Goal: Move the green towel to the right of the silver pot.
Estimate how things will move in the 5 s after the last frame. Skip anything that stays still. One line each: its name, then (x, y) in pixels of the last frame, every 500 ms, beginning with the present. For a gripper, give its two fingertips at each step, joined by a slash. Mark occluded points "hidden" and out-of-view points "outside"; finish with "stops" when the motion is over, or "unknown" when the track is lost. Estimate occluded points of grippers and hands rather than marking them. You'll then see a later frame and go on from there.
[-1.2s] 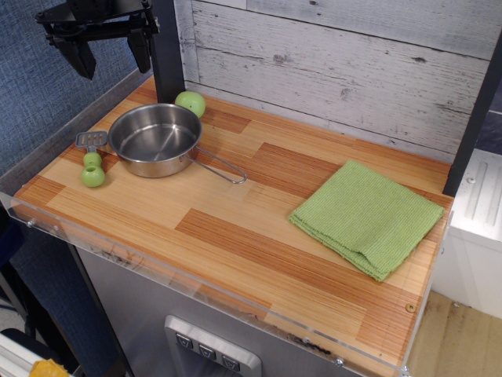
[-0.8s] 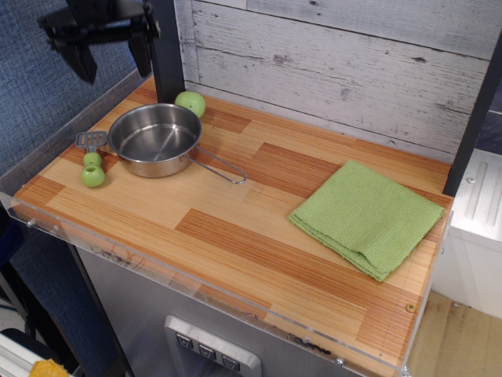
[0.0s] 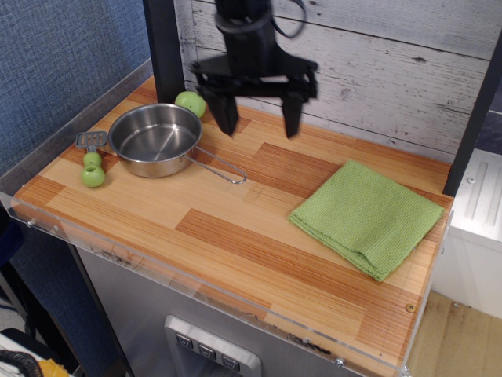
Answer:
green towel: (366, 218) (366, 218) (366, 218) (366, 218) (367, 216) (367, 214) (342, 191) (305, 164) (266, 145) (251, 145) (247, 149)
black robot gripper: (229, 135)/(291, 137) (266, 194)/(331, 208) (308, 211)/(374, 228) (332, 216)/(396, 233) (337, 215)/(398, 232) (341, 213)/(399, 230) (318, 192)/(374, 204) (283, 165)/(335, 172) (245, 147)/(295, 149) (228, 146)/(279, 147) (222, 148)/(274, 148)

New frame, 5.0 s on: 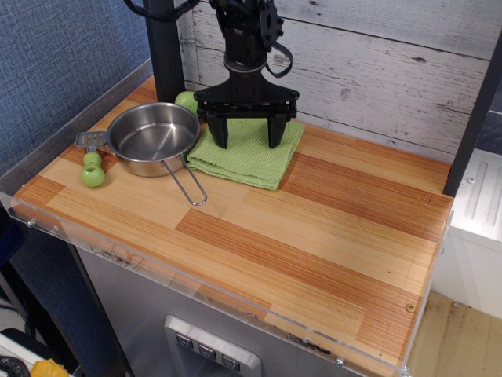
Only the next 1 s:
black robot gripper: (222, 148)/(274, 148) (220, 117)/(275, 113) (213, 79)/(272, 73)

